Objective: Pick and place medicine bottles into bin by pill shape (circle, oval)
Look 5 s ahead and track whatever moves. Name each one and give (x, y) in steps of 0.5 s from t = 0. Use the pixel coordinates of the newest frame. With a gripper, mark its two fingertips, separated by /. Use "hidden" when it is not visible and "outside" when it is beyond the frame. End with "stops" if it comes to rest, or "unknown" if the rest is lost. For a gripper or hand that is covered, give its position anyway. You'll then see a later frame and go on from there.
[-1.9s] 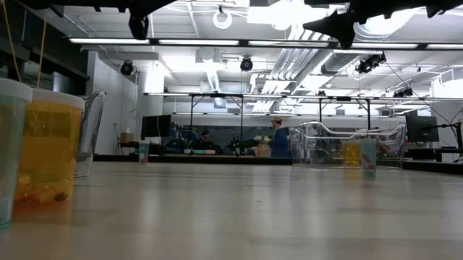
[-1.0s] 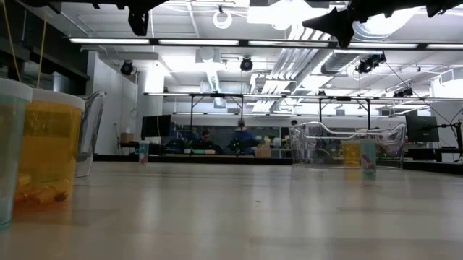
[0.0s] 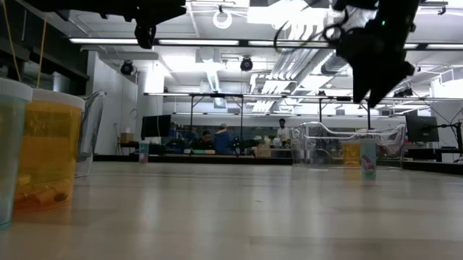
small teal pill bottle: (368, 158) (368, 158) (368, 158) (369, 155) (297, 62) (282, 36) (300, 47) (354, 121) (361, 141) (365, 154) (365, 154)
robot's left gripper: (188, 10)/(188, 4) (188, 9)/(188, 3) (188, 9)/(188, 3) (188, 9)/(188, 3) (187, 5)/outside outside stops
robot's right gripper: (356, 104)/(370, 108) (357, 138)/(375, 138) (355, 152)/(373, 150) (361, 152)/(369, 151) (292, 59)/(296, 66) (272, 14)/(273, 22) (303, 42)/(307, 45) (350, 116)/(357, 116) (357, 145)/(364, 144) (356, 151)/(368, 150) (315, 99)/(326, 103)

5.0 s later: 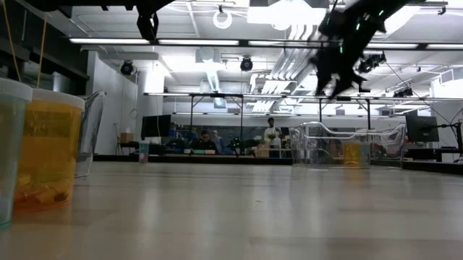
robot's left gripper: outside outside outside outside outside outside (178, 38)/(133, 23) (153, 94)/(96, 76) (144, 86)/(82, 58) (127, 81)/(51, 55) (132, 95)/(65, 79)
robot's right gripper: (315, 99)/(326, 103) (300, 5)/(298, 25) outside/(300, 17) stops

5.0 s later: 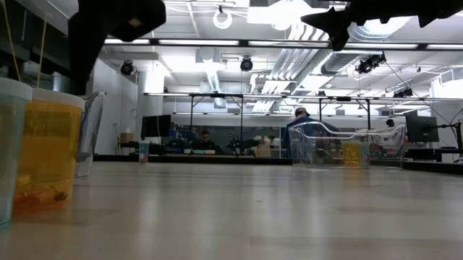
amber pill bottle with white cap: (44, 150) (44, 150) (46, 150) (85, 120) (208, 21) (220, 21) (225, 27) (221, 40) (226, 32) stops
robot's left gripper: (132, 95)/(65, 79) (134, 110)/(65, 98) (142, 132)/(76, 129) (153, 127)/(114, 124) (222, 14)/(219, 1) (220, 18)/(224, 3) (220, 28)/(225, 13) (216, 39)/(219, 26) (220, 32)/(223, 18) (220, 32)/(223, 17) (225, 35)/(228, 20)
robot's right gripper: outside/(300, 19) outside/(300, 20) (306, 3)/(301, 24) (306, 3)/(301, 24) (306, 2)/(301, 23) outside/(301, 18) outside/(283, 19) outside/(273, 19) (268, 15)/(267, 35) (271, 18)/(270, 37) (269, 18)/(269, 37)

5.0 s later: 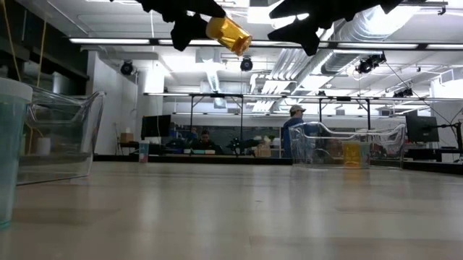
amber pill bottle with white cap: (229, 35) (252, 48) (254, 45) (257, 31) (255, 25) (245, 25) (239, 24) (240, 20) (242, 17) stops
robot's left gripper: (225, 35)/(228, 20) (246, 44)/(251, 31) (248, 43)/(252, 31) (252, 25)/(256, 12) (255, 17)/(260, 2) (237, 23)/(242, 10) (238, 20)/(242, 5) (241, 14)/outside (241, 13)/outside (243, 10)/outside (242, 10)/outside
robot's right gripper: (269, 18)/(269, 37) (273, 27)/(273, 45) (275, 28)/(275, 46) (273, 25)/(273, 40) (270, 21)/(270, 31) (266, 3)/(266, 23) (246, 22)/(248, 47) outside/(238, 25) (236, 1)/(238, 23) (236, 3)/(238, 19) (236, 4)/(238, 19)

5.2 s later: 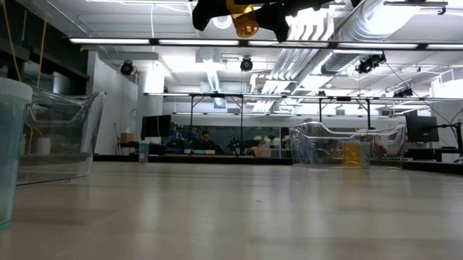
amber pill bottle with white cap: (242, 14) (247, 6) (250, 1) hidden hidden hidden hidden hidden (220, 6) (222, 18) (220, 25)
robot's left gripper: (242, 9)/outside outside (203, 11)/outside (227, 7)/outside outside outside outside (234, 2)/outside (223, 23)/(225, 8) (222, 41)/(223, 29) (220, 45)/(222, 34)
robot's right gripper: (236, 5)/(238, 20) (244, 1)/(245, 15) outside outside outside outside outside outside outside outside/(247, 21) (227, 5)/(229, 34)

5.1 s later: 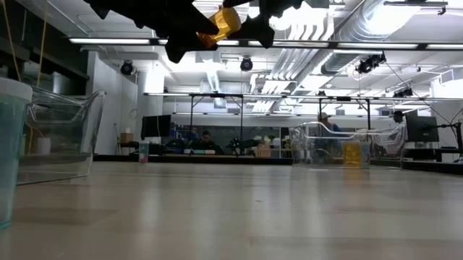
amber pill bottle with white cap: (219, 26) (219, 26) (253, 31) (295, 36) (323, 66) (328, 120) (324, 134) (320, 147) (319, 152) stops
robot's left gripper: (220, 46)/(221, 34) (220, 45)/(221, 34) (212, 43)/(214, 28) outside outside outside stops
robot's right gripper: (226, 6)/(228, 35) (224, 9)/(226, 29) (238, 9)/(239, 26) (310, 34)/(312, 44) (324, 52)/(332, 56) (322, 122)/(332, 123) (311, 136)/(322, 136) (309, 136)/(324, 136) (309, 114)/(322, 115) (307, 29)/(311, 50) outside/(312, 8)

